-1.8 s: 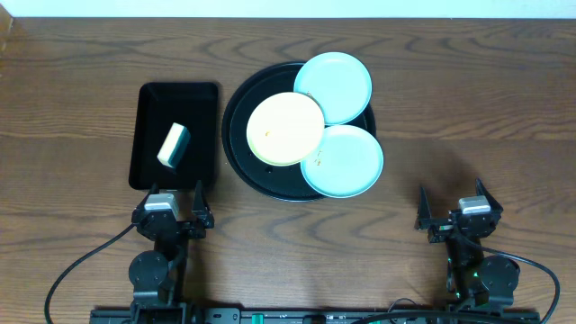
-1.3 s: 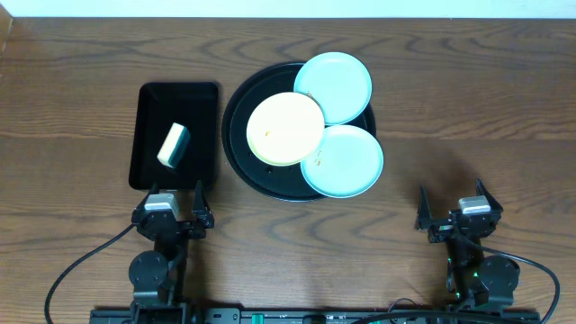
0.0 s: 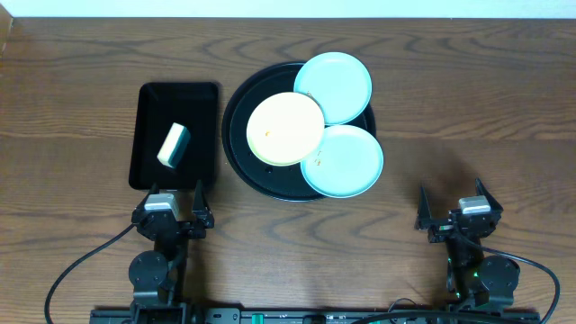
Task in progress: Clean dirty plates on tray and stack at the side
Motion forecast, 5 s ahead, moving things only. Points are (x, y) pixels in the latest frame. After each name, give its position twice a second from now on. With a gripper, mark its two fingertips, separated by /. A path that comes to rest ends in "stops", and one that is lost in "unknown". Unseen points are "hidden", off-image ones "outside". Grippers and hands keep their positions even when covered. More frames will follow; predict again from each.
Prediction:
yellow and green sponge: (174, 146) (174, 146) (174, 146) (174, 146) (174, 146) (173, 146) (173, 146) (172, 146) (178, 130) (180, 126) (186, 132)
robot's left gripper: (160, 185)/(200, 183) (159, 181)/(201, 181) (130, 148)/(181, 147) (158, 123)/(181, 123) (156, 133)/(183, 134) (162, 144)/(186, 147) (159, 149)/(177, 151) (169, 149)/(171, 149) (172, 119)/(174, 120) (183, 129)/(185, 129) (165, 138)/(187, 135)

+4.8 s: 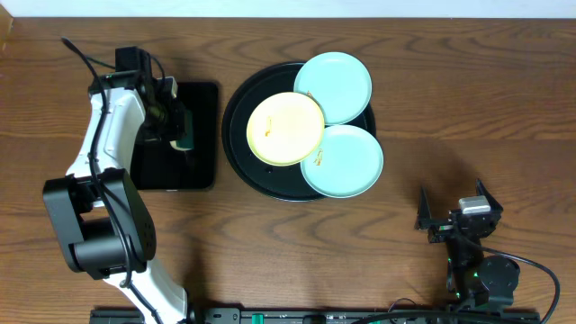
yellow and green sponge: (183, 130) (190, 136) (190, 136) (190, 136) (190, 136) (190, 136) (186, 136) (176, 135) (170, 134) stops
robot's left gripper: (178, 134)/(180, 134) (149, 137)/(173, 134) (178, 129)/(180, 129) (199, 137)/(200, 137) (192, 140)/(194, 140) (195, 139)/(196, 139) (198, 140)/(199, 140) (183, 137)/(185, 137) (161, 132)/(181, 129) (153, 127)/(184, 127) (160, 133)/(184, 133)

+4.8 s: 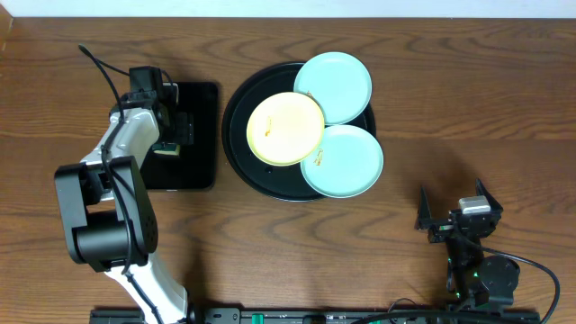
yellow and green sponge: (168, 134) (170, 134) (171, 134) (172, 133) (174, 130) (170, 124) (163, 117) (170, 109) (174, 117) (175, 122) (175, 122)
robot's left gripper: (156, 132)/(187, 133) (160, 134)/(184, 134) (162, 136)/(184, 136) (170, 137)/(172, 137) (174, 133)/(177, 133) (162, 110)/(165, 109) (158, 118)/(161, 117) (168, 109)/(171, 109) (170, 119)/(173, 118) (172, 124)/(175, 124) (172, 125)/(175, 124)
robot's right gripper: (422, 186)/(473, 180) (422, 186)/(473, 180) (422, 186)/(473, 180) (422, 186)/(473, 180) (422, 186)/(473, 180) (418, 186)/(469, 178) (426, 161)/(478, 154) (386, 129)/(420, 124) (322, 115)/(346, 107) (312, 119)/(331, 114) (305, 124)/(318, 121)

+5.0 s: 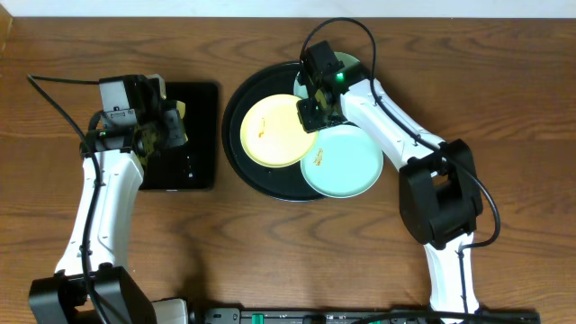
yellow and green sponge: (175, 122) (175, 122) (174, 120) (185, 116) (208, 113) (244, 118) (252, 123) (262, 123) (265, 129) (263, 134) (259, 139)
yellow plate: (279, 131) (279, 131) (277, 123) (274, 127) (270, 140) (273, 148) (284, 143) (276, 140) (276, 143) stops
robot's left gripper: (172, 125)/(175, 124) (172, 125)/(175, 124) (171, 122)/(174, 121) (175, 119)/(178, 119) (211, 114)/(214, 114) (239, 118)/(242, 119) (248, 122)/(250, 123) (259, 124)/(261, 124) (264, 133)/(266, 134) (263, 137)/(265, 137) (258, 144)/(261, 144)
robot's right gripper: (305, 124)/(318, 121) (309, 127)/(317, 126) (312, 120)/(312, 120) (306, 113)/(306, 113) (305, 127)/(305, 127) (310, 137)/(310, 137) (320, 134)/(320, 134) (311, 129)/(311, 129) (313, 137)/(313, 137) stops

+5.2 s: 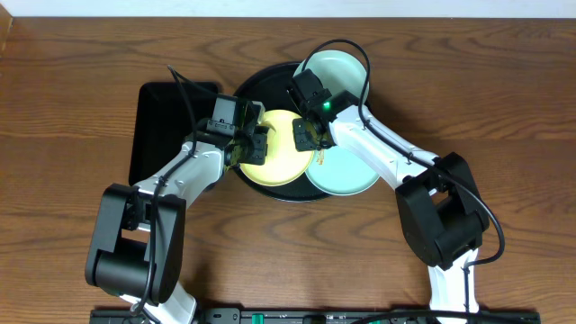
yellow and green sponge: (258, 141) (259, 142) (260, 140) (262, 133) (264, 127) (266, 116) (249, 97) (162, 103) (148, 156) (133, 164) (133, 165)
yellow plate: (275, 148) (275, 148) (275, 148) (276, 145) (276, 144) (276, 145) (275, 142) (275, 117) (201, 75) (173, 110) (187, 91)
robot's left gripper: (258, 146)/(261, 146) (259, 145)/(262, 145) (259, 141)/(261, 141) (262, 129)/(264, 130) (263, 121)/(266, 121) (265, 111)/(268, 111) (250, 76)/(253, 76) (155, 113)/(158, 112) (144, 163)/(147, 161) (134, 172)/(137, 171) (134, 173)/(138, 172)
robot's right gripper: (312, 139)/(312, 139) (312, 140)/(312, 140) (312, 139)/(312, 139) (313, 139)/(313, 139) (312, 139)/(312, 139) (312, 138)/(312, 138) (309, 136)/(309, 136) (309, 99)/(309, 99) (240, 60)/(240, 60) (199, 89)/(199, 89) (213, 72)/(213, 72)

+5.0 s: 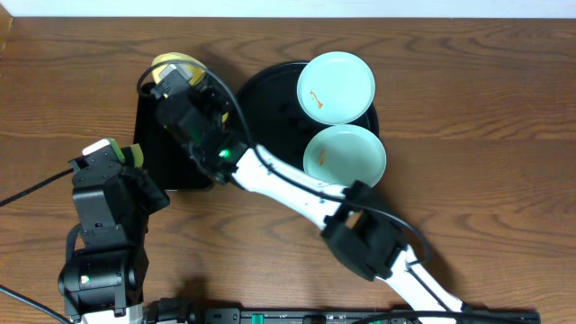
yellow and green sponge: (133, 165) (138, 162) (140, 160) (141, 157) (146, 154) (151, 150) (157, 148) (157, 149) (157, 149) (166, 144) (180, 136)
yellow plate: (187, 91) (249, 41) (433, 86) (433, 115) (431, 128) stops
light blue plate: (345, 160) (345, 160) (345, 160) (345, 160) (345, 160) (345, 160) (345, 160) (342, 162) (339, 164) (329, 156) (314, 142)
robot's left gripper: (134, 173)/(138, 172) (138, 170)/(141, 168) (141, 167)/(144, 165) (143, 164)/(146, 162) (144, 161)/(147, 159) (152, 155)/(155, 153) (157, 154)/(160, 153) (158, 155)/(161, 154) (158, 155)/(161, 154) (158, 155)/(161, 153) (169, 143)/(172, 142)
robot's right gripper: (213, 72)/(213, 72) (304, 28)/(304, 28) (479, 93)/(479, 93) (476, 131)/(479, 133) (456, 124)/(476, 134) (424, 123)/(443, 129) (372, 156)/(389, 155) (373, 171)/(384, 170) (376, 163)/(376, 163) (361, 126)/(361, 126) (342, 119)/(342, 119)

